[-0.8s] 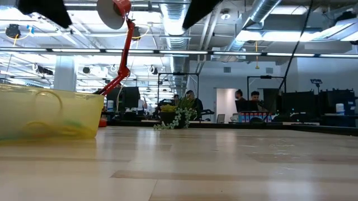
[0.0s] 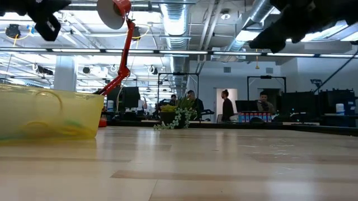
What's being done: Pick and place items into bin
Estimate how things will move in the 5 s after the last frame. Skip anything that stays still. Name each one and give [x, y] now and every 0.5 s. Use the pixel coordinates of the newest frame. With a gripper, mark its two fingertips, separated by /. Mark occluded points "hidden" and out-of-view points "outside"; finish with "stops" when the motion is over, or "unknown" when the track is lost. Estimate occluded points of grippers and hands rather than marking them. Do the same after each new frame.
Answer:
robot's left gripper: [71, 4]/outside [71, 4]/outside outside outside outside outside outside outside [45, 9]/[33, 2] [45, 17]/[32, 11] [45, 18]/[33, 11]
robot's right gripper: [253, 42]/[249, 46] [273, 42]/[267, 47] [275, 54]/[269, 59] [271, 62]/[266, 66] [285, 46]/[278, 51] [298, 23]/[289, 28] [293, 32]/[285, 36] [293, 34]/[285, 38] [293, 40]/[285, 44] stops

